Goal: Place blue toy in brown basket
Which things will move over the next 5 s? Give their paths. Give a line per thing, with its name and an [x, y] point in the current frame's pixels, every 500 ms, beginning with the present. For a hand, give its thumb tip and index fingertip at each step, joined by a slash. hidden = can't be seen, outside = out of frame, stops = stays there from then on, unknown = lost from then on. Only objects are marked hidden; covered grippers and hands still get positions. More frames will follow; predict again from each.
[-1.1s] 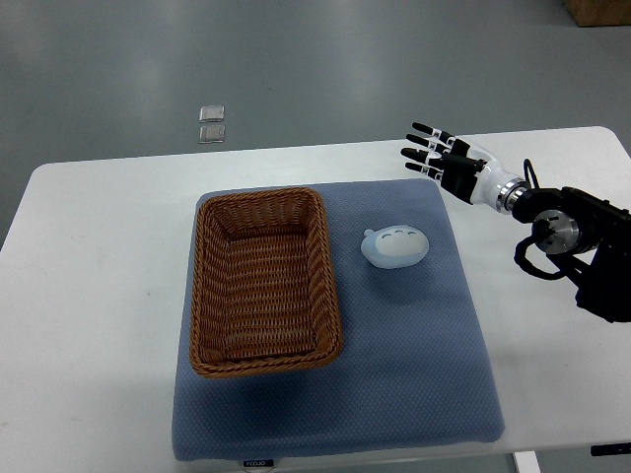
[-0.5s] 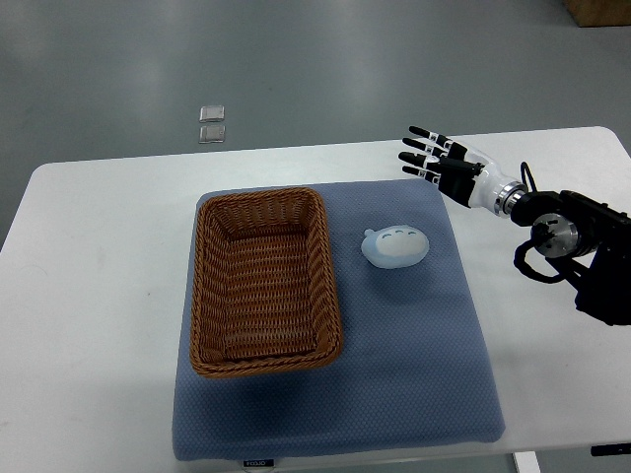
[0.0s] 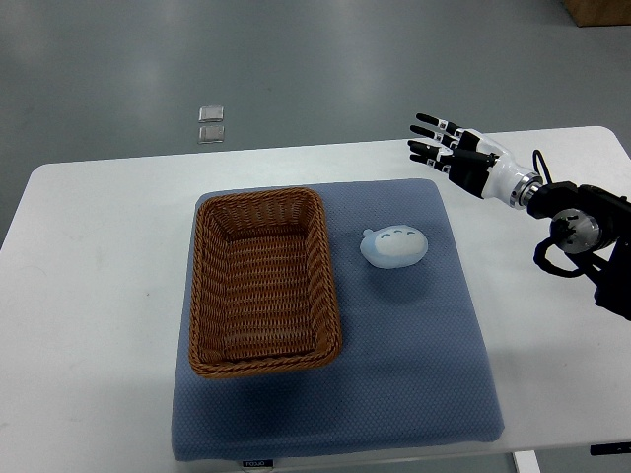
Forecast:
light blue plush toy: [394, 246] [394, 246] [394, 246] [394, 247] [395, 248] [397, 246] [394, 232] [347, 208] [262, 235] [247, 263] [248, 277]
white and black robot hand: [409, 146]/[410, 157] [416, 192]/[405, 170] [424, 235]/[394, 183] [419, 261]/[380, 209] [407, 271]/[369, 222] [397, 266]/[369, 235] [391, 242]/[373, 217] [346, 219]/[326, 192] [261, 248]/[236, 220] [246, 275]/[220, 250] [252, 285]/[218, 255]

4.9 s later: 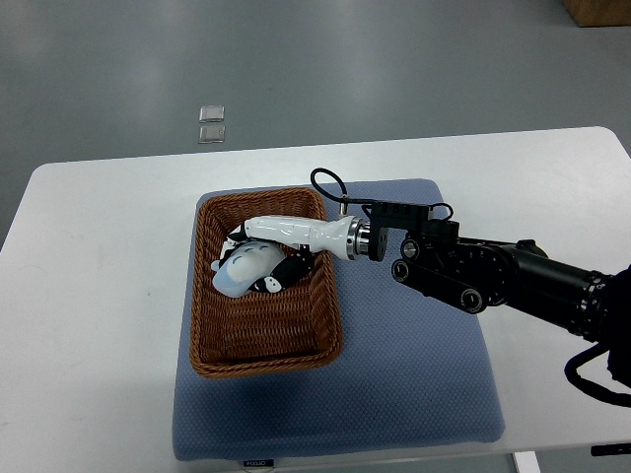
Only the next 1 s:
light blue plush toy: [247, 269] [250, 313] [250, 325]
white and black robot hand: [250, 287]/[217, 264] [259, 274]/[222, 216] [309, 187]/[295, 155]

